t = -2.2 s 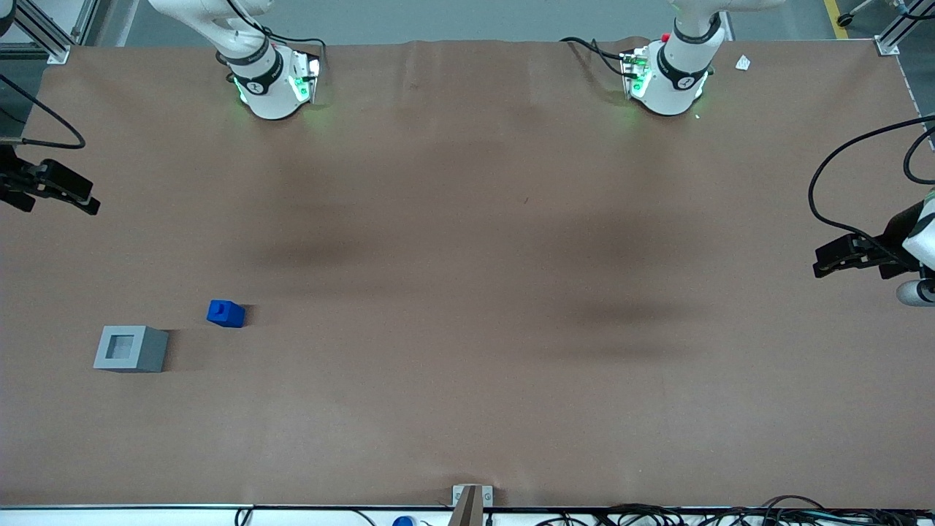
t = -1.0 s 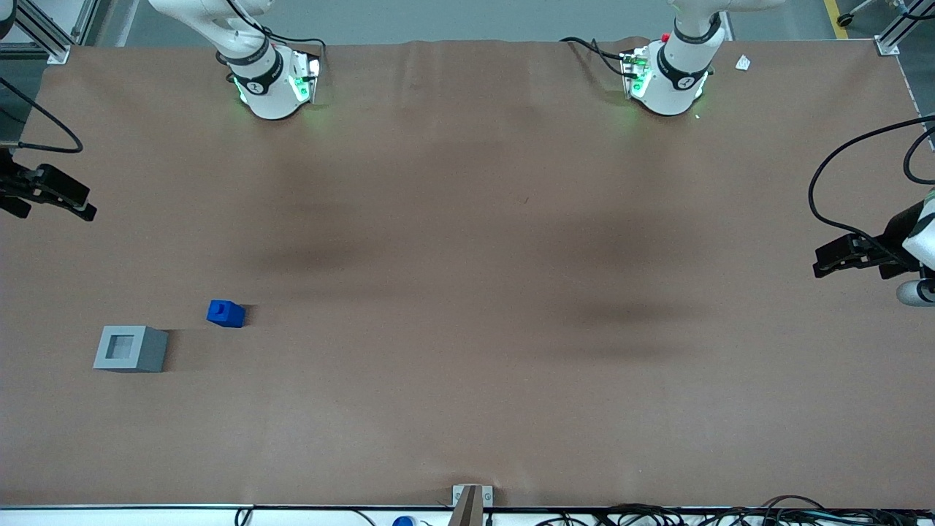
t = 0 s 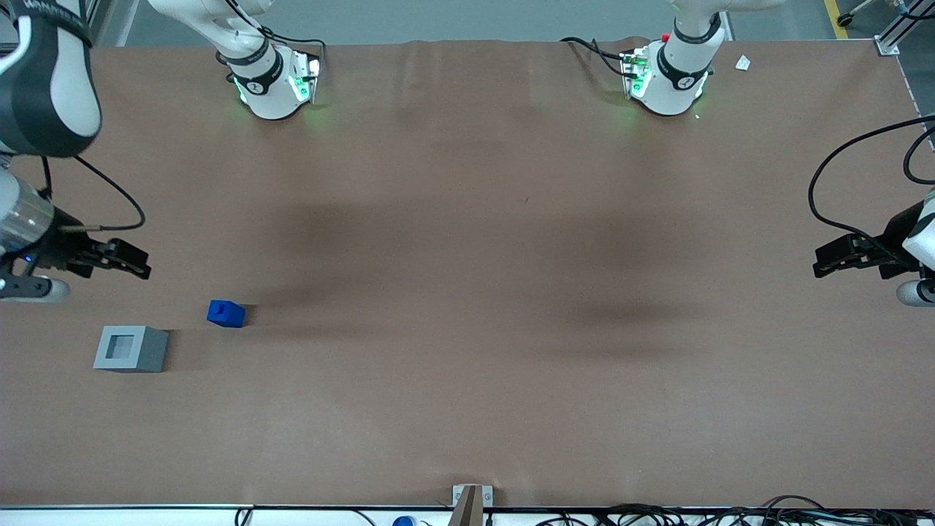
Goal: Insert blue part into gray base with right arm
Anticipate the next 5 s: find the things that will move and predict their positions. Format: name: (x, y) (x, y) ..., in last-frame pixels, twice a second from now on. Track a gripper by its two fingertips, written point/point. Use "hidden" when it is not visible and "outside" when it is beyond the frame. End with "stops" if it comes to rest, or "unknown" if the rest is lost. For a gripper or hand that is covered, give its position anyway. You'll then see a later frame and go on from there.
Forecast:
blue part: (225, 313) (225, 313) (225, 313) (225, 313) (225, 313) (217, 313) (207, 314) (170, 314) (135, 315) (106, 317) (77, 318)
gripper: (93, 273)/(146, 274) (132, 306)/(180, 307) (164, 320)/(207, 321) (189, 314)/(224, 315) (202, 309)/(233, 309) (209, 309)/(230, 309) (199, 310)/(220, 311) (153, 309)/(176, 310) (103, 307)/(128, 310) (59, 299)/(84, 300) (51, 309)/(76, 309)

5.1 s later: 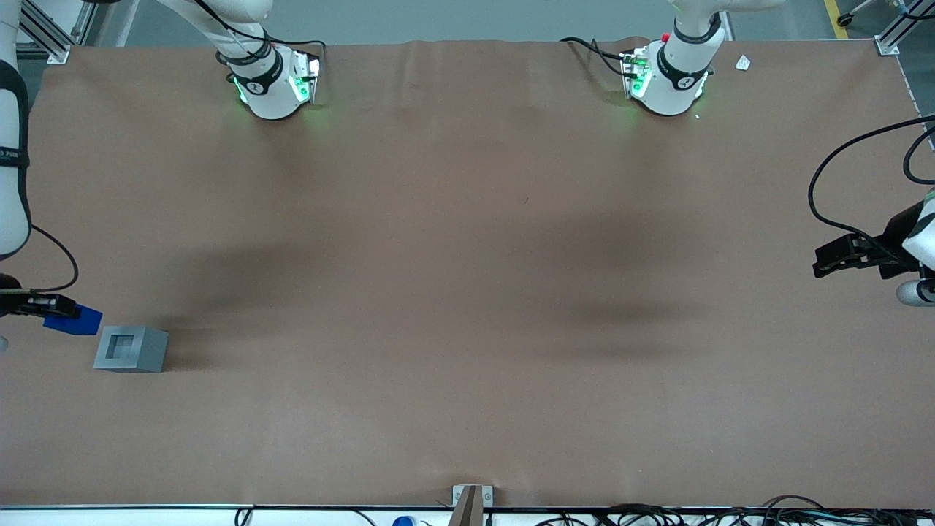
blue part: (73, 319) (88, 336) (98, 339) (103, 339) (105, 342) (106, 344) (107, 345) (107, 345) (107, 345) (110, 339) (112, 338)
gripper: (53, 312)/(78, 313) (68, 333)/(93, 333) (78, 335)/(102, 335) (84, 335)/(108, 335) (84, 339)/(107, 339) (86, 341)/(109, 341) (86, 342)/(109, 342) (86, 342)/(110, 342) (87, 342)/(110, 342) (91, 335)/(114, 335) (92, 334)/(119, 334)

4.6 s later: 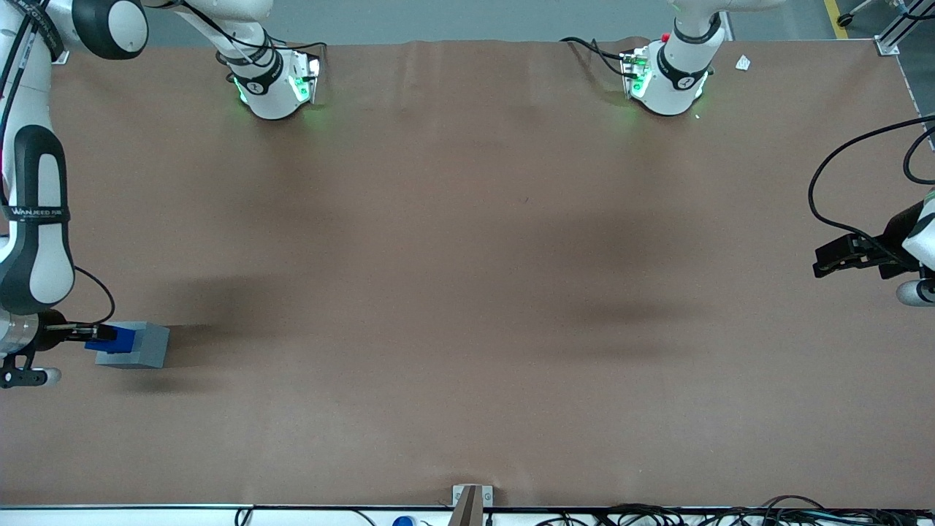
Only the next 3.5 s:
gripper: (91, 335)/(114, 335) (89, 334)/(121, 334) (77, 334)/(120, 334) (38, 312)/(89, 313) (46, 270)/(101, 271) (73, 222)/(131, 223) (75, 180)/(133, 179) (71, 169)/(128, 170)

